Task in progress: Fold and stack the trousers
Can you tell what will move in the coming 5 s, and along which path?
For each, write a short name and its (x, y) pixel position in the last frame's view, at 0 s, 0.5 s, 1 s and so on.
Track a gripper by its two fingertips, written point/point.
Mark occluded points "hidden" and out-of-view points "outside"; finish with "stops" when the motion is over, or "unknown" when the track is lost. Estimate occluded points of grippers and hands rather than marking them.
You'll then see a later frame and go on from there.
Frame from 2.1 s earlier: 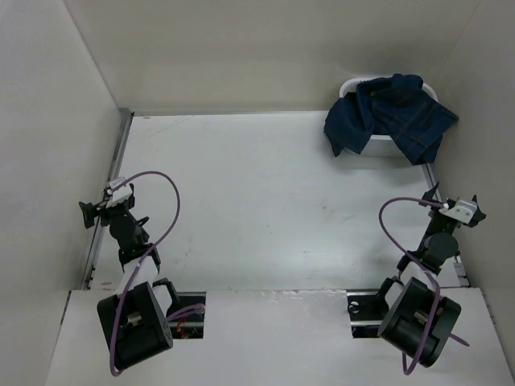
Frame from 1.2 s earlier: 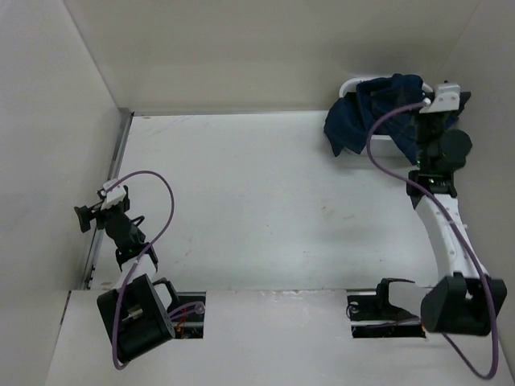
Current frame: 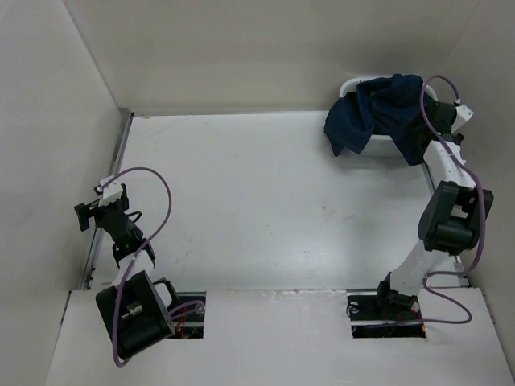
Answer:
dark blue jeans: (389, 115) (388, 114) (382, 106) (358, 88) (293, 106) (252, 239) (259, 224) (257, 217) (251, 211) (252, 213) (251, 209)
robot's left gripper: (74, 206)/(102, 193) (74, 205)/(102, 193) (75, 205)/(103, 192) (74, 201)/(102, 188) (73, 202)/(102, 189) (136, 137)/(163, 145) (231, 247)/(234, 270) (215, 236)/(216, 238) (180, 195)/(182, 197) (190, 230)/(191, 233) (184, 227)/(186, 230)
robot's right gripper: (413, 132)/(433, 150) (412, 132)/(425, 146) (420, 99)/(420, 99) outside (359, 37)/(361, 36) (316, 199)/(342, 200) (301, 193)/(324, 202) (292, 199)/(292, 199) (320, 213)/(337, 227) (304, 173)/(327, 184) (297, 162)/(316, 172)

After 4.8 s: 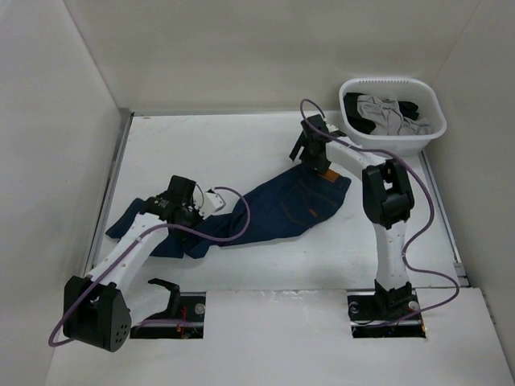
dark blue jeans: (253, 213) (248, 199) (244, 184) (242, 208) (239, 226) (239, 225) (254, 225) (258, 213) (253, 206) (250, 205) (277, 186)
robot's left gripper: (185, 228)/(186, 230) (168, 203)/(170, 204) (141, 161)/(143, 163) (159, 192)/(161, 194) (153, 195)/(160, 201) (144, 194)/(159, 207) (151, 196)/(152, 197) (146, 135)/(151, 140) (129, 141)/(146, 158) (155, 194)/(167, 213) (172, 194)/(183, 214)
robot's right gripper: (296, 161)/(316, 171) (308, 167)/(308, 167) (336, 138)/(349, 142) (352, 182)/(368, 202) (323, 237)/(343, 254) (328, 253)/(334, 262) (357, 237)/(357, 237) (366, 169)/(374, 179) (330, 198)/(352, 212) (316, 243)/(330, 261) (372, 163)/(372, 163)

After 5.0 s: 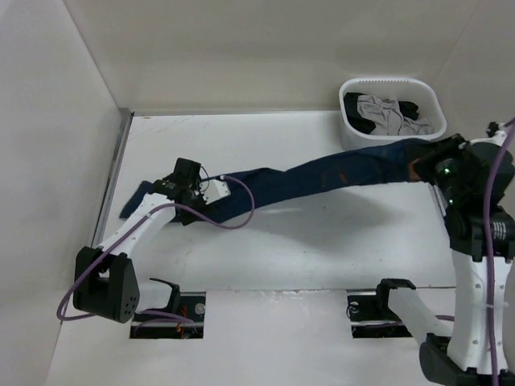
dark blue jeans: (278, 185) (317, 206) (318, 206) (305, 204) (300, 201) (301, 201) (305, 202) (306, 202) (300, 204) (284, 197) (284, 197)
robot's left gripper: (180, 195)/(189, 216) (179, 217)/(186, 236) (198, 215)/(198, 217) (184, 172)/(185, 174) (179, 160)/(184, 157) (157, 151)/(172, 159) (170, 176)/(182, 191) (178, 177)/(185, 184) (166, 144)/(167, 146) (167, 120)/(183, 132) (138, 159)/(155, 163)
robot's right gripper: (407, 145)/(407, 145) (397, 184)/(398, 184) (396, 186)/(397, 186) (393, 194)/(393, 194) (388, 205)/(388, 206) (387, 207)/(387, 207) (386, 206)/(386, 206) (387, 206)/(387, 206) (385, 208)/(385, 208) stops

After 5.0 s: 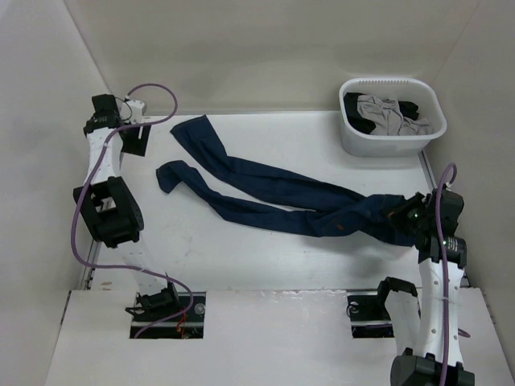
dark blue jeans: (284, 197) (284, 197) (280, 186) (268, 185) (260, 195) (261, 197) (282, 209) (288, 215) (290, 218) (290, 218) (284, 223)
robot's left gripper: (126, 148)/(145, 153) (152, 172)/(166, 174) (151, 174)/(153, 175) (97, 145)/(100, 147) (118, 168)/(130, 179) (109, 197)/(125, 205) (122, 212)/(124, 213) (103, 235)/(105, 235) (100, 199)/(117, 206) (122, 203)/(126, 203) (108, 226)/(110, 226)
robot's right gripper: (383, 209)/(383, 209) (383, 209)/(383, 209) (391, 197)/(391, 197) (408, 183)/(408, 183) (403, 195)/(403, 195) (399, 202)/(400, 202) (409, 228)/(417, 258) (408, 233)/(411, 264) (351, 217)/(374, 234) (348, 241)/(368, 263) (346, 248)/(363, 273)

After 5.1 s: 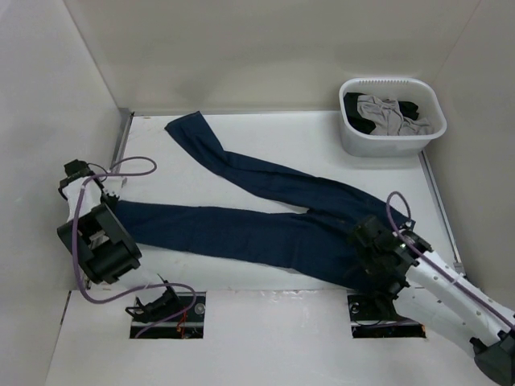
dark blue jeans: (283, 224) (276, 226) (273, 226) (264, 227) (255, 224) (253, 223) (253, 223) (248, 222) (267, 200) (261, 208) (253, 217)
robot's left gripper: (105, 228)/(107, 229) (96, 169)/(117, 179) (180, 132)/(195, 140) (155, 160)/(167, 166) (127, 164)/(145, 170) (116, 155)/(134, 156) (134, 167)/(135, 167) (115, 162)/(117, 161) (112, 136)/(114, 136) (122, 206)/(124, 206) (122, 217)/(124, 218)
robot's right gripper: (349, 244)/(365, 270) (404, 201)/(416, 228) (403, 194)/(418, 218) (399, 197)/(415, 221) (366, 193)/(388, 209) (360, 176)/(382, 190) (358, 189)/(381, 201) (364, 192)/(364, 192) (391, 153)/(391, 153) (387, 190)/(398, 212) (377, 210)/(381, 237)

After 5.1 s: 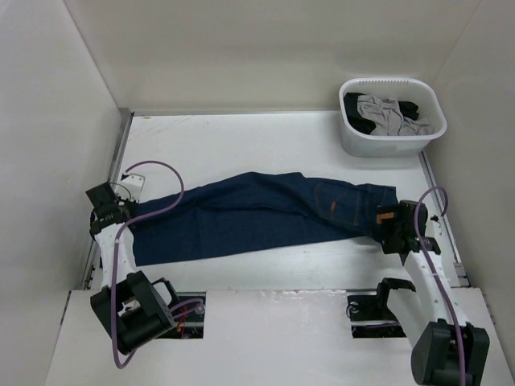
dark blue jeans: (253, 217) (253, 217) (255, 215) (258, 210) (258, 217) (256, 222) (254, 224) (253, 225) (256, 228) (262, 229) (264, 229)
robot's left gripper: (122, 217)/(124, 218) (119, 211)/(121, 212) (118, 212)/(120, 213) (108, 190)/(111, 191) (105, 202)/(107, 202) (115, 241)/(117, 242) (114, 241)/(116, 242) (111, 235)/(115, 238) (105, 252)/(120, 270) (130, 225)/(136, 240) (227, 205)/(222, 224)
robot's right gripper: (377, 211)/(381, 237) (378, 220)/(376, 247) (384, 229)/(383, 233) (401, 184)/(401, 184) (400, 187)/(400, 187) (398, 202)/(401, 228) (389, 199)/(391, 224) (397, 212)/(397, 213) (400, 217)/(400, 217) (410, 218)/(410, 218) (412, 219)/(412, 219)

